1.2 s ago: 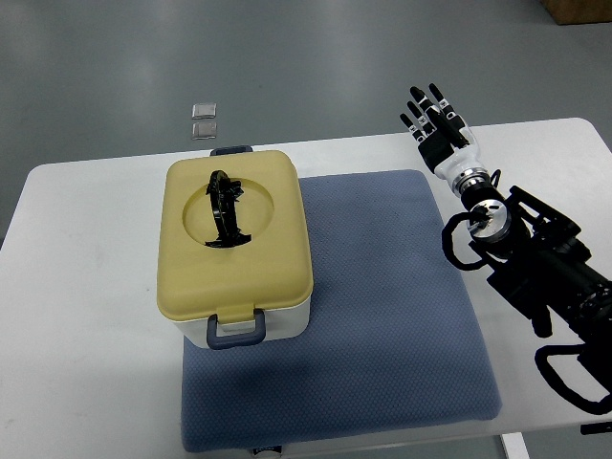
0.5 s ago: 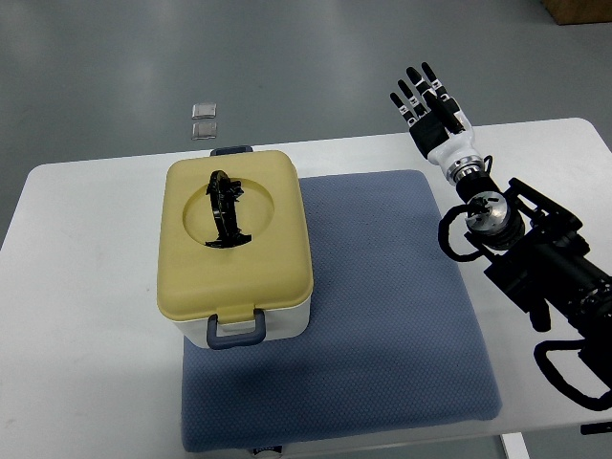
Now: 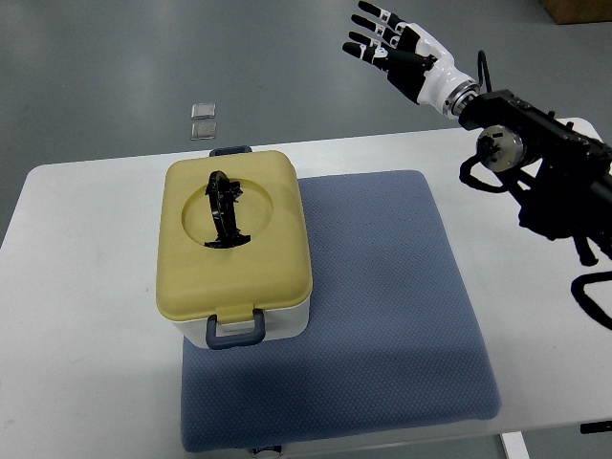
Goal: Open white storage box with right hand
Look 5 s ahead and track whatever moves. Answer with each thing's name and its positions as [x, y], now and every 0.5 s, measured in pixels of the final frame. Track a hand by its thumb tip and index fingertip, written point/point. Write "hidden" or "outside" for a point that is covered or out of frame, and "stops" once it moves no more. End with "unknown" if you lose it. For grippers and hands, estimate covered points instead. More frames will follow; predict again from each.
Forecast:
yellow lid with black handle: [234, 235] [234, 235] [234, 235] [234, 235] [234, 235] [234, 235] [234, 235] [234, 238] [230, 241] [231, 233] [285, 193]
black and white robot hand: [393, 41]/[361, 5] [338, 91]/[288, 60] [283, 141]/[216, 116] [228, 190]/[143, 171] [238, 199]/[160, 184] [248, 209]/[176, 197] [240, 206]/[187, 204] [234, 201]/[201, 206] [227, 199]/[205, 204] [232, 187]/[211, 192] [294, 141]/[273, 149]

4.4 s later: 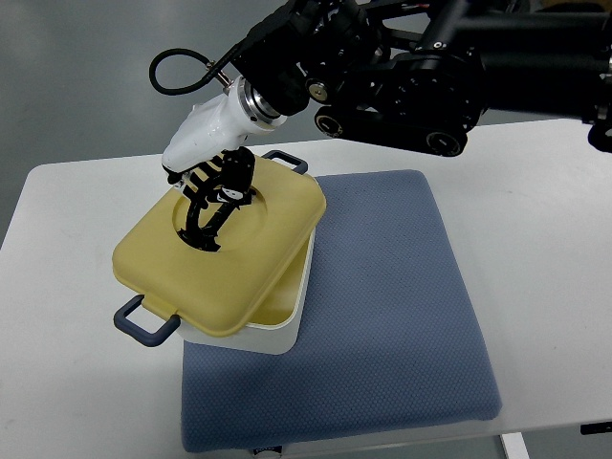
yellow lid with black handle: [220, 241] [274, 201] [328, 161] [386, 145] [448, 167] [461, 194] [440, 221] [411, 235] [397, 247] [393, 247] [389, 248]
black and white robot hand: [220, 196]/[199, 201] [282, 150]/[261, 157] [344, 104]/[323, 114] [407, 89]/[386, 99] [472, 119]/[450, 125] [486, 151]/[465, 157] [465, 179]/[446, 186] [433, 194]/[414, 198] [404, 203]/[382, 205] [395, 190]/[354, 181] [387, 178]/[327, 157]

